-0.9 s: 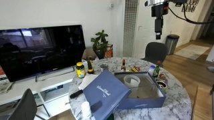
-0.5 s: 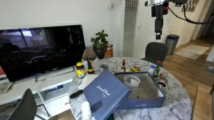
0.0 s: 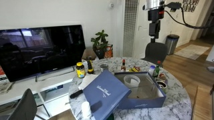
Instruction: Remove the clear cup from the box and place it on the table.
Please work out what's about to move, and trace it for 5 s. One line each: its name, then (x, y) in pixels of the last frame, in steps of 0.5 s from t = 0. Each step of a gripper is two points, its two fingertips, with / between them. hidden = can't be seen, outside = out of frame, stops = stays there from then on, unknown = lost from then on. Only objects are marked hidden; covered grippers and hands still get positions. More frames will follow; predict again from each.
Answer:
clear plastic cup: (132, 83) (132, 83) (132, 83) (132, 83) (132, 83) (131, 83) (129, 83) (128, 82) (133, 67) (132, 54) (131, 43)
gripper: (156, 39)/(153, 43) (150, 54)/(143, 57) (153, 59)/(146, 63) (147, 65)/(139, 67) (145, 72)/(138, 75) (137, 78)/(133, 79) (134, 82)/(134, 82) (133, 81)/(133, 81) (137, 66)/(137, 66) (140, 53)/(140, 53) (138, 40)/(138, 40)

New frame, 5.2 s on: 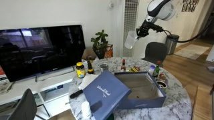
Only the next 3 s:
clear plastic cup: (131, 39) (131, 44) (130, 49) (129, 53) (129, 57) (129, 59) (129, 60)
gripper: (138, 40)/(137, 40) (137, 45)/(137, 45) (136, 55)/(135, 55) (136, 56)/(136, 56) (134, 57)/(133, 57) (134, 60)/(134, 60) (134, 61)/(132, 60)

